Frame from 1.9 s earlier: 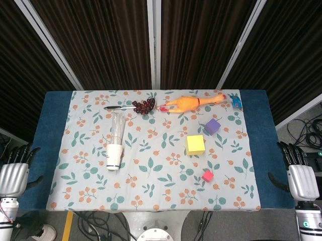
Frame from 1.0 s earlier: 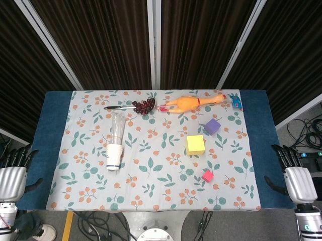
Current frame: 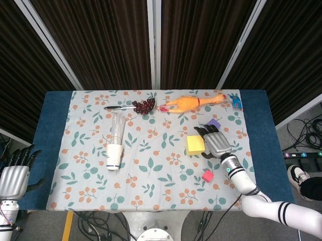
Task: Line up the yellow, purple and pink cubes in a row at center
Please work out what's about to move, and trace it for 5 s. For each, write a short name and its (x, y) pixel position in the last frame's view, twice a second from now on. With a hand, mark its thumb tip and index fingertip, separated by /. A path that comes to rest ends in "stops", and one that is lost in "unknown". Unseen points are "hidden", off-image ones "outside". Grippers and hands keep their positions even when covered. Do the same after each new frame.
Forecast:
yellow cube: (195, 145) (195, 145) (189, 146) (163, 145) (158, 144) (155, 144) stops
purple cube: (212, 127) (212, 127) (212, 127) (212, 127) (212, 127) (212, 127) hidden (212, 127) (212, 127) (211, 129) (201, 135)
right robot hand: (202, 153)/(194, 128) (198, 154)/(191, 133) (192, 153)/(186, 134) (166, 153)/(159, 134) (160, 152)/(155, 133) (159, 152)/(153, 128) (191, 142)/(183, 115) (212, 136)/(203, 111) (214, 135)/(206, 115) (214, 136)/(208, 118) (205, 142)/(201, 126)

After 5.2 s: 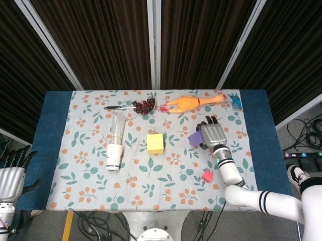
purple cube: (196, 139) (180, 141) (174, 141) (171, 142) (170, 142) (170, 142) (170, 142) (170, 142) (168, 143) stops
right robot hand: (200, 145)/(197, 129) (185, 146)/(181, 131) (178, 147)/(175, 132) (175, 147)/(172, 131) (177, 146)/(174, 125) (182, 142)/(178, 118) (180, 140)/(177, 116) (175, 140)/(172, 117) (174, 143)/(169, 119) (173, 144)/(169, 119) (188, 147)/(181, 125)

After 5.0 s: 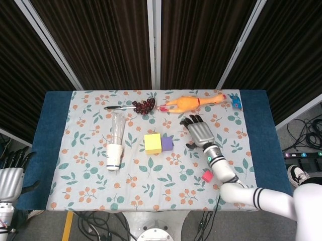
pink cube: (208, 176) (208, 176) (208, 176) (208, 175) (198, 153) (183, 145) (179, 142) stops
right robot hand: (186, 145)/(180, 123) (207, 174)/(197, 159) (214, 181)/(204, 168) (211, 178)/(205, 168) (201, 158)/(197, 146) (186, 149)/(184, 138) (180, 147)/(180, 136) (179, 147)/(179, 137) (178, 147)/(176, 134) (187, 145)/(184, 125) (185, 145)/(183, 123)

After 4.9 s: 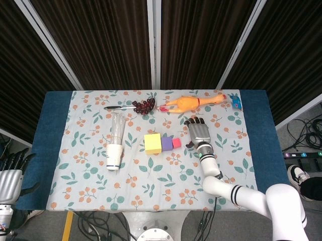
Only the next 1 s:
right robot hand: (186, 146)/(184, 124) (181, 144)/(179, 121) (179, 144)/(176, 122)

